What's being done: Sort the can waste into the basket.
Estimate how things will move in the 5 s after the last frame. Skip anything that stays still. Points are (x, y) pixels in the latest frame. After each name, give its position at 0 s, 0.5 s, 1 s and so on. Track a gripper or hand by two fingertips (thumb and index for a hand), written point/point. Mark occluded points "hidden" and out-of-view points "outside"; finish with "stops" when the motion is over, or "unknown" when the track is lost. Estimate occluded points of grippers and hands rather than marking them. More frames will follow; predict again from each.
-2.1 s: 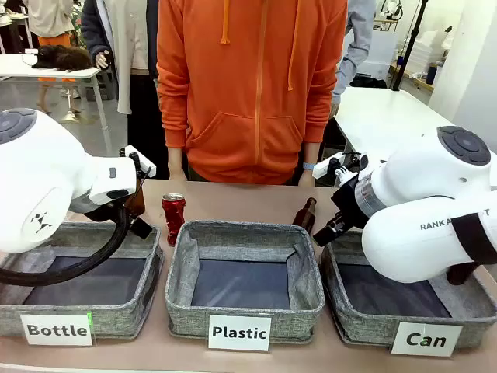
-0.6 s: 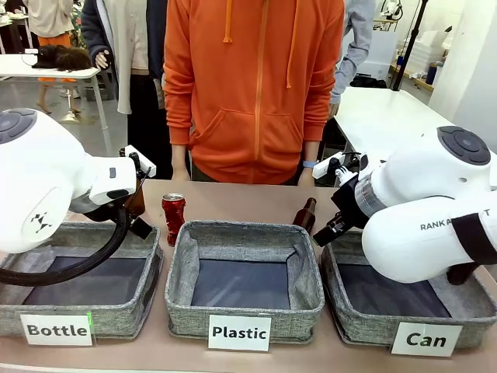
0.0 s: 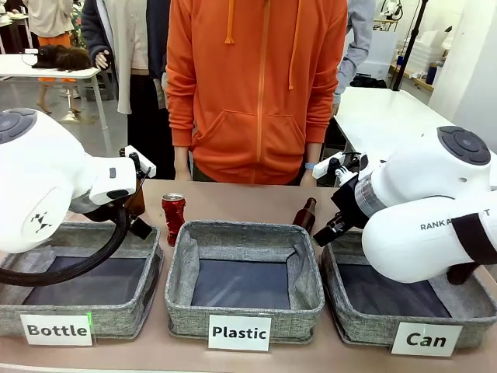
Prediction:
large clear plastic bottle: hidden (411, 207) (411, 207) (411, 207) (411, 207) (411, 207) (411, 207) (418, 183) (342, 148) (270, 200) (262, 229)
hand on the right: (301, 187)/(306, 196) (301, 188)/(307, 197) (301, 188)/(307, 197) (300, 188)/(306, 196) (296, 185)/(301, 194) (342, 143)/(337, 158) (405, 205)/(441, 205) (411, 186)/(440, 186) (332, 145)/(349, 168) (277, 186)/(284, 221) (276, 180)/(282, 205)
robot's left gripper: (148, 236)/(121, 217) (158, 212)/(127, 202) (48, 189)/(44, 184) outside outside outside outside (43, 122)/(55, 146) (105, 162)/(99, 161) (108, 165)/(101, 162) (133, 176)/(123, 166)
robot's right gripper: (340, 221)/(314, 239) (355, 204)/(327, 220) (436, 181)/(417, 169) outside outside outside stops

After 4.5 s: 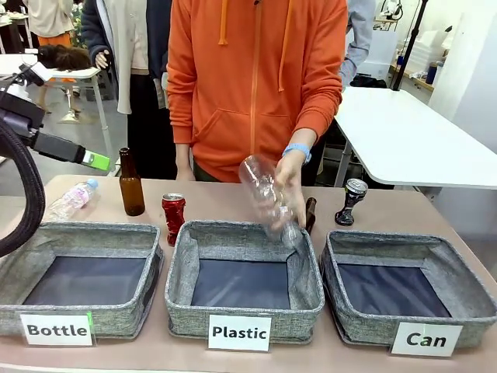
large clear plastic bottle: (270, 200) (262, 229) (254, 257) (247, 281) stops
brown glass bottle: (302, 223) (302, 223) (302, 223) (302, 223) (302, 223) (302, 223) (302, 223) (302, 223) (302, 223) (296, 210) (280, 176)
hand on the left: (193, 182)/(188, 191) (190, 182)/(185, 191) (187, 182)/(181, 191) (183, 182)/(177, 191) (177, 183)/(171, 192) (178, 182)/(172, 192) (184, 182)/(178, 191) (197, 182)/(192, 191) (197, 181)/(191, 191) (196, 181)/(191, 190) (207, 167)/(204, 180)
hand on the right: (277, 186)/(284, 221) (276, 180)/(282, 205) (274, 175)/(279, 189) (273, 174)/(278, 180) (277, 185)/(283, 194) (279, 186)/(284, 195) (281, 186)/(286, 194) (280, 183)/(285, 189) (285, 192)/(289, 203) (285, 208)/(299, 221) (277, 172)/(286, 192)
robot's left gripper: (108, 165)/(101, 162) (133, 176)/(123, 166) (81, 176)/(82, 164) (96, 199)/(99, 183) (150, 216)/(145, 195) (163, 218)/(158, 199) (165, 217)/(163, 198) (168, 222)/(166, 204) (176, 222)/(173, 205) (182, 221)/(178, 204) (187, 217)/(187, 216)

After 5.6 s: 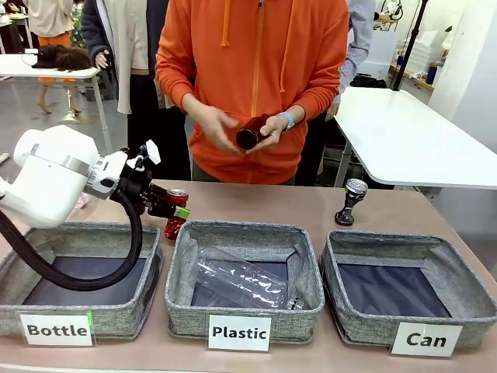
crushed red can: (176, 214) (126, 195) (96, 183) hidden hidden hidden (176, 138) (253, 165) (359, 208) (378, 244) (378, 270)
brown glass bottle: (254, 131) (229, 145) (172, 189) (100, 256) (82, 279) stops
hand on the left: (237, 124)/(241, 153) (230, 135)/(215, 157) (190, 177)/(159, 188) (138, 236)/(96, 241) (139, 231)/(86, 239) (195, 179)/(169, 186) outside outside outside outside outside
hand on the right: (262, 132)/(247, 152) (270, 157)/(267, 167) (280, 178)/(285, 183) (292, 185)/(298, 193) (295, 186)/(300, 195) (287, 187)/(293, 196) (276, 186)/(281, 195) (272, 186)/(277, 194) (273, 186)/(278, 194) outside outside
robot's left gripper: (189, 217)/(188, 212) (171, 184)/(170, 179) (70, 187)/(75, 181) outside outside outside (52, 150)/(60, 143) (274, 150)/(276, 144) (382, 215)/(379, 205) (398, 252)/(395, 241) (397, 257)/(390, 225)

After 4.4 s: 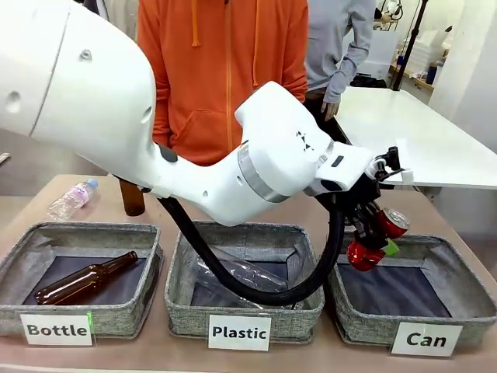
crushed red can: (377, 239) (378, 265) (382, 285) (399, 284) stops
small plastic bottle with blue cap: (73, 200) (73, 200) (73, 200) (73, 200) (74, 198) (98, 126) (164, 106) (223, 169) (250, 216) (265, 237) (280, 258)
hand on the left: outside outside outside (111, 165)/(93, 159) (94, 191)/(60, 194) (117, 129)/(78, 129) (176, 111)/(147, 112) (216, 160)/(230, 182) (250, 196)/(237, 229) (227, 190)/(217, 215) (205, 185)/(197, 201)
robot's left gripper: (399, 250)/(397, 239) (396, 258)/(389, 226) (400, 255)/(393, 226) (388, 240)/(377, 210) (331, 165)/(317, 150) (277, 163)/(270, 151) (85, 114)/(116, 123) outside outside outside outside
robot's right gripper: outside outside outside outside outside outside outside outside (457, 210)/(477, 156) (445, 205)/(464, 150) (446, 205)/(464, 150)

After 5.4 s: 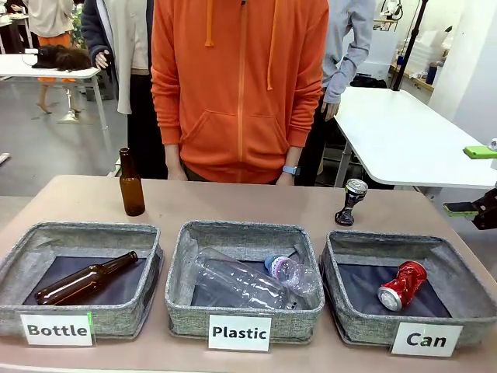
brown glass bottle: (130, 184) (130, 184) (130, 184) (130, 184) (130, 184) (130, 184) (135, 183) (150, 176) (137, 180) (91, 211) (74, 240)
hand on the left: (186, 181)/(180, 190) (172, 183)/(167, 192) (171, 184)/(165, 194) (178, 182)/(171, 191) (184, 180)/(178, 189) (176, 177)/(157, 182) (153, 183)/(118, 186) (158, 175)/(144, 187) (141, 161)/(144, 192) (115, 176)/(106, 207) (116, 182)/(93, 204)
hand on the right: (276, 186)/(282, 195) (272, 186)/(277, 194) (273, 186)/(279, 195) (277, 186)/(282, 195) (280, 186)/(286, 195) stops
robot's right gripper: (446, 205)/(464, 150) (460, 218)/(463, 197) (468, 206)/(456, 221) (472, 195)/(456, 212) (436, 194)/(428, 213) (403, 187)/(401, 207) (380, 198)/(382, 218) (356, 204)/(360, 223) (343, 202)/(345, 219) (338, 197)/(340, 209) (338, 193)/(340, 204)

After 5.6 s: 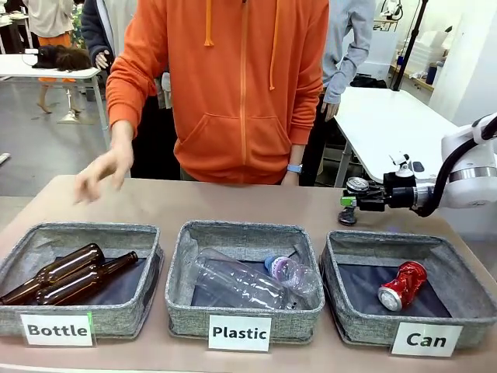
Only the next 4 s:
crushed red can: (402, 285) (402, 285) (402, 285) (402, 285) (405, 286) (411, 287) (417, 289) stops
crushed black can: (353, 200) (358, 186) (412, 177) (427, 214) (430, 245) (415, 266) (400, 287) (394, 295) (394, 295)
hand on the left: (117, 188)/(77, 201) (170, 166)/(165, 173) (167, 181)/(161, 190) (165, 182)/(159, 191) (169, 182)/(163, 191) (181, 182)/(175, 191) (194, 182)/(188, 191) (201, 182)/(195, 191) (206, 183)/(199, 192)
hand on the right: (282, 186)/(287, 195) (275, 186)/(280, 194) (273, 185)/(279, 194) (274, 186)/(279, 194) (277, 186)/(282, 195) (283, 186)/(289, 195) (290, 186)/(296, 195) (297, 187)/(302, 196) (304, 188)/(309, 196)
robot's right gripper: (337, 197)/(337, 199) (341, 183)/(342, 186) (382, 176)/(382, 176) (414, 236)/(414, 236) (416, 249)/(419, 254) (411, 244)/(422, 260) (410, 234)/(428, 262) (405, 227)/(418, 253) (386, 195)/(389, 189)

